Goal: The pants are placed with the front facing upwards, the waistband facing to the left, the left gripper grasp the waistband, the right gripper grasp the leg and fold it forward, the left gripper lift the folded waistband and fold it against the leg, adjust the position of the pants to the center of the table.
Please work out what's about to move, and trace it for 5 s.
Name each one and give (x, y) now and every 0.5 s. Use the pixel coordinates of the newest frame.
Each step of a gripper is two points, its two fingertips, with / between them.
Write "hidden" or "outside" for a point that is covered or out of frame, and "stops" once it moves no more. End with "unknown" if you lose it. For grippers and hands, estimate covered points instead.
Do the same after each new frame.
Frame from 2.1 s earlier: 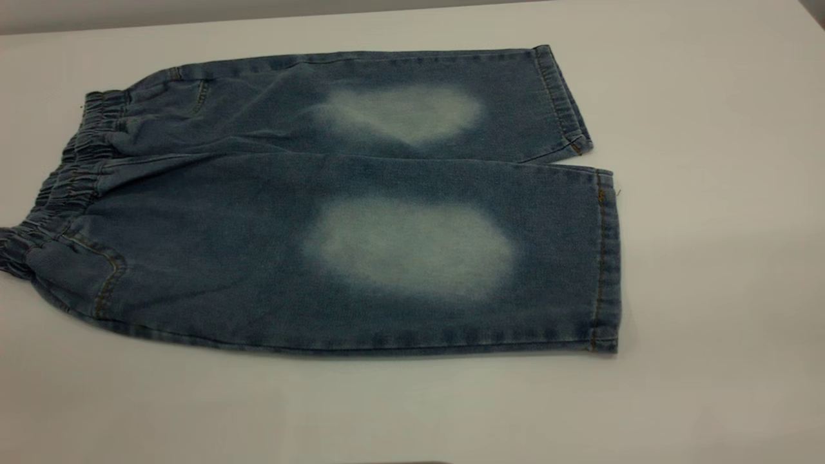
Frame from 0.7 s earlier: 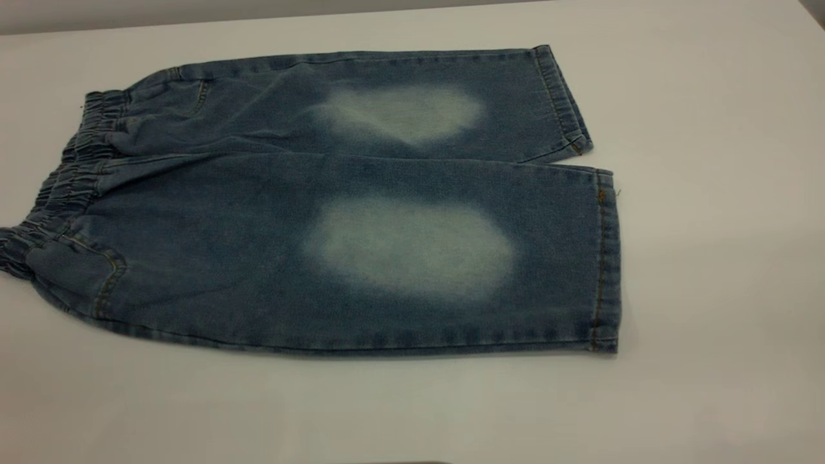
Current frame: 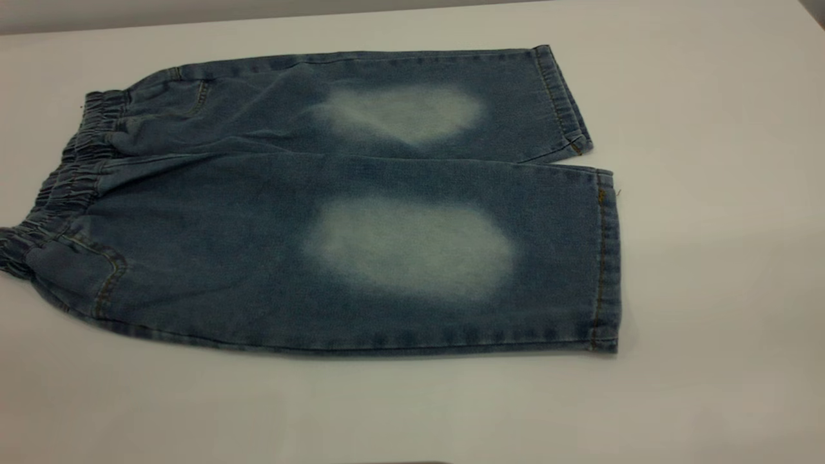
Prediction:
robot's left gripper: outside outside outside outside outside/(22, 170) outside outside/(21, 234) outside/(20, 222) outside/(32, 233) outside/(25, 237) (39, 234)/(45, 232)
robot's right gripper: outside outside outside (767, 138)/(817, 155) (734, 127)/(780, 147) (736, 120)/(782, 139) (735, 118)/(781, 138) (734, 114)/(780, 135) (734, 111)/(781, 133) (733, 111)/(780, 133) (692, 199)/(736, 224)

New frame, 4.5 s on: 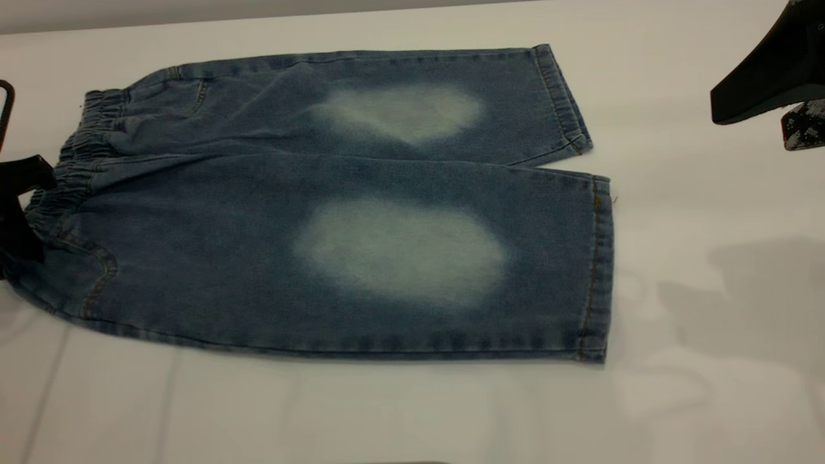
blue denim pants: (317, 205) (331, 204) (336, 203) (333, 203) (330, 202) (324, 198) (301, 183) (293, 137) (291, 115) stops
robot's left gripper: outside/(24, 237) (40, 233)/(47, 231) (22, 164)/(29, 162) (20, 160)/(26, 158) (20, 162)/(26, 160) (20, 163)/(26, 161) outside/(2, 133) outside outside (33, 61)/(35, 55) (54, 98)/(55, 92)
robot's right gripper: (733, 111)/(780, 133) (690, 205)/(733, 230) (655, 310)/(702, 332) (599, 335)/(639, 363) (578, 327)/(615, 355) (570, 316)/(582, 327) (513, 178)/(514, 181) (490, 31)/(491, 35) (511, 34)/(512, 37) (510, 44)/(511, 47) (533, 48)/(534, 52)

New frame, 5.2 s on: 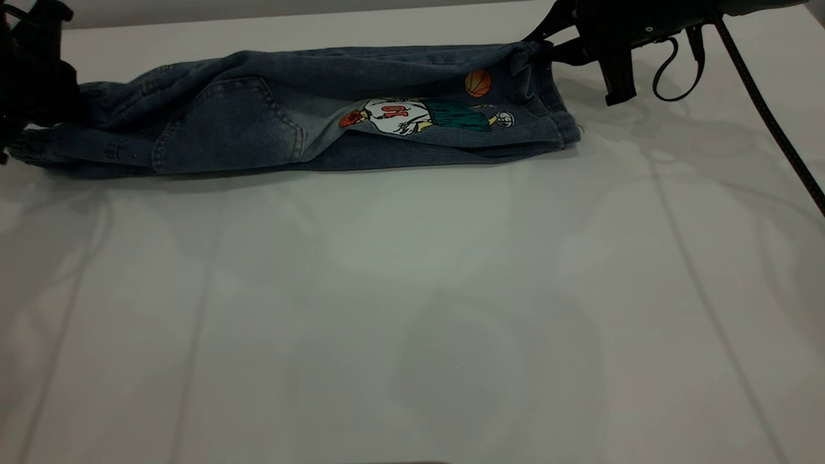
blue denim pants: (295, 111) (293, 110) (294, 108) (295, 107) (295, 107) (295, 107) (295, 107) (296, 107) (301, 105) (308, 98) (324, 95)
robot's left gripper: (55, 85)/(58, 79) (58, 67)/(77, 41) (42, 33)/(87, 10) outside/(43, 79) outside outside outside/(21, 117) (20, 170)/(54, 132) (44, 168)/(65, 140) (58, 101)/(62, 95) outside
robot's right gripper: (535, 49)/(537, 53) (528, 12)/(535, 35) outside/(507, 22) outside/(477, 2) outside/(474, 14) outside/(474, 16) outside/(474, 17) outside/(474, 17) outside/(475, 18) outside/(417, 24) (328, 43)/(363, 58)

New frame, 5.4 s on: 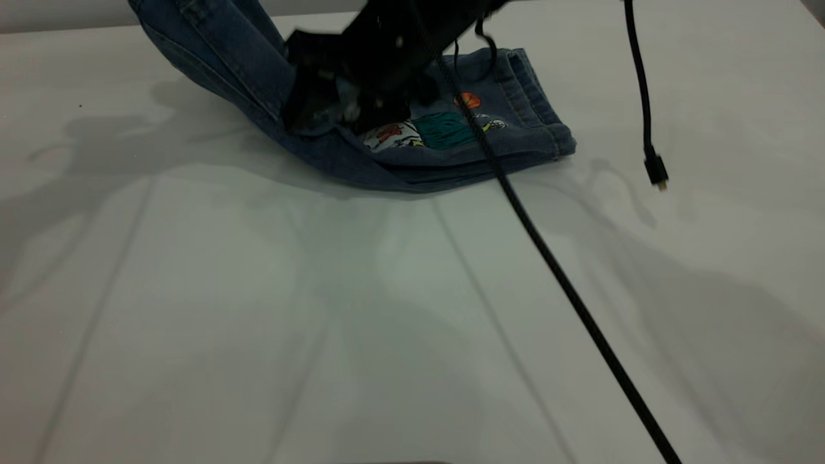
blue denim pants: (338, 93) (349, 91) (377, 98) (404, 106) (432, 113) (439, 117) (446, 120) stops
robot's left gripper: outside outside outside (436, 5)/(443, 3) (463, 41)/(506, 38) outside outside outside outside outside outside
robot's right gripper: (301, 108)/(335, 120) outside/(404, 1) outside outside outside outside outside outside (455, 63)/(490, 55) (452, 146)/(486, 141) (454, 141)/(492, 142)

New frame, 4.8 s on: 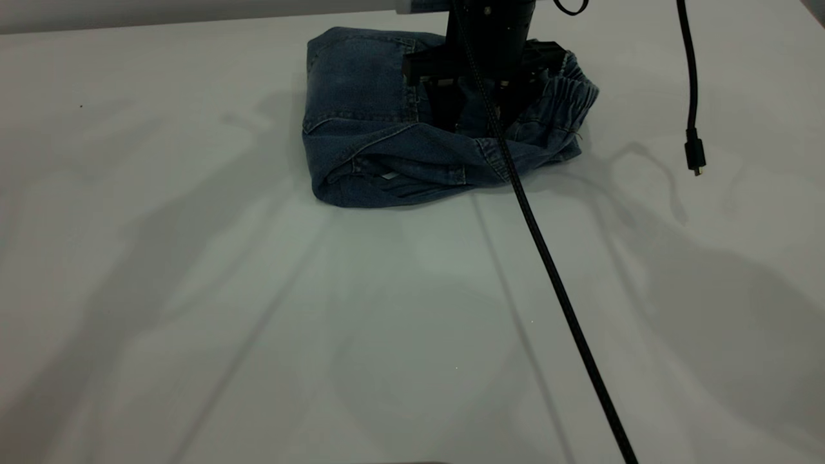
blue denim pants: (443, 117) (457, 113) (470, 109) (477, 107) stops
robot's right gripper: (449, 145)/(485, 142) (470, 135)/(508, 140) (487, 14)/(529, 19) outside outside stops

